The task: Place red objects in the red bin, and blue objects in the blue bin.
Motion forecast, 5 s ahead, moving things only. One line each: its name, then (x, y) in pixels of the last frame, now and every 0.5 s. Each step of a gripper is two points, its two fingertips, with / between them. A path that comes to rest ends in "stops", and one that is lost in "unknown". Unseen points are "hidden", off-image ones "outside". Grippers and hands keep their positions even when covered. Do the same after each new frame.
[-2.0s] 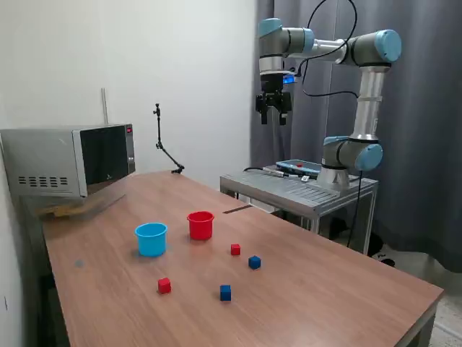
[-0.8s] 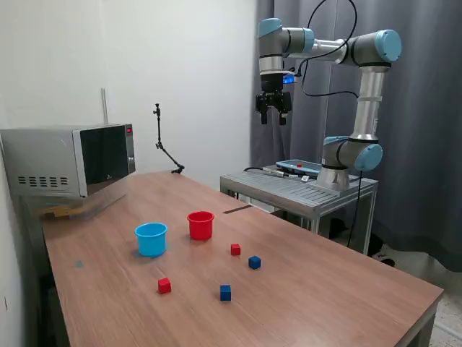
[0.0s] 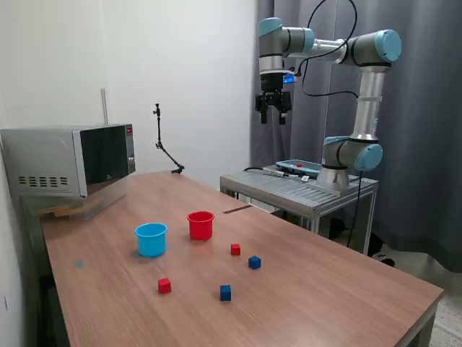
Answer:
gripper: (265, 123)/(282, 124) (265, 124)/(282, 124) (265, 123)/(282, 124) (265, 123)/(282, 124) (265, 124)/(282, 124) (265, 123)/(282, 124) (262, 128)/(278, 129) (243, 143)/(254, 145) (259, 183)/(274, 190) (262, 201)/(272, 211) (257, 222)/(264, 235)

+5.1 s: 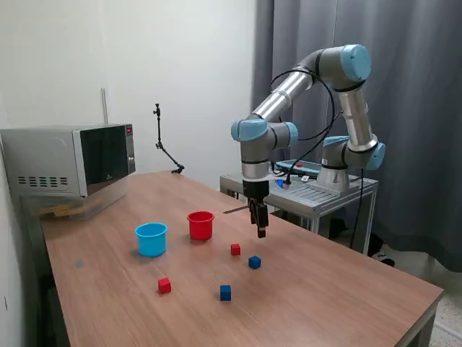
gripper: (255, 224)/(262, 236) (244, 223)/(250, 234) (245, 234)/(256, 244) (239, 240)/(250, 250) (235, 241)/(243, 253) (233, 240)/(238, 253) (235, 241)/(240, 253) (233, 237)/(240, 249) (234, 238)/(242, 250) (236, 240)/(245, 252) (240, 247)/(242, 251)

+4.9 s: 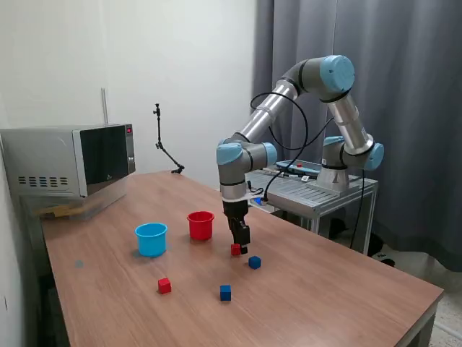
red cube: (235, 249) (227, 235) (218, 221) (210, 207) (210, 203) (209, 200) (206, 203) (204, 205) (204, 208) hidden hidden
gripper: (236, 240)/(245, 252) (241, 250)/(241, 250) (236, 245)/(236, 245) (215, 209)/(215, 209) (215, 201)/(215, 201) (214, 202)/(214, 202) (210, 204)/(210, 204) (208, 207)/(208, 207) (209, 209)/(209, 209) (207, 201)/(211, 212) (206, 208)/(214, 219)

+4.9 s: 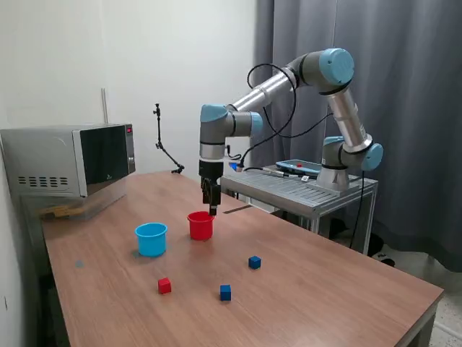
gripper: (206, 204)/(213, 216) (207, 217)/(222, 229) (189, 216)/(203, 229) (174, 233)/(188, 246) (172, 245)/(187, 256) (176, 257)/(190, 269) (173, 261)/(184, 275) (172, 267)/(186, 281) (170, 273)/(186, 287) (165, 272)/(180, 286) (165, 275)/(180, 289)

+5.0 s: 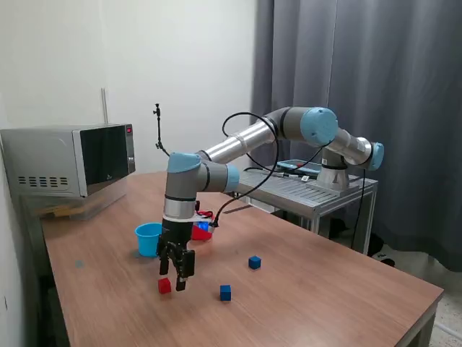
red cube: (165, 286) (165, 286) (165, 286) (165, 286) (165, 287) (165, 283) (179, 241) (196, 207) (215, 204) (215, 205) (208, 205)
gripper: (165, 275)/(180, 289) (163, 275)/(178, 289) (163, 275)/(178, 290) (162, 275)/(177, 290) (167, 286)/(167, 286) (166, 282)/(166, 282) (174, 239)/(174, 239) (196, 206)/(196, 206) (216, 203)/(216, 203) (216, 206)/(216, 206) (208, 205)/(208, 205)

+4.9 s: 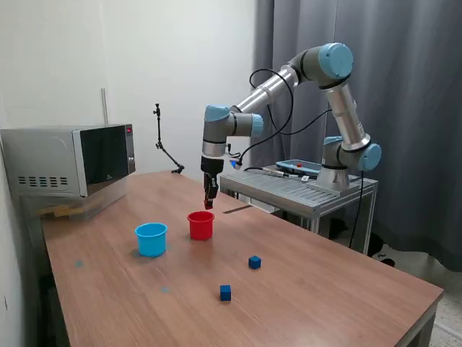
gripper: (209, 205)/(209, 205) (208, 209)/(208, 209) (206, 211)/(206, 211) (204, 203)/(208, 213) (239, 217)/(255, 228) (268, 229)/(291, 238) (259, 240)/(284, 249) (257, 252)/(281, 261) (247, 250)/(270, 260) (243, 252)/(265, 262) (242, 253)/(265, 263)

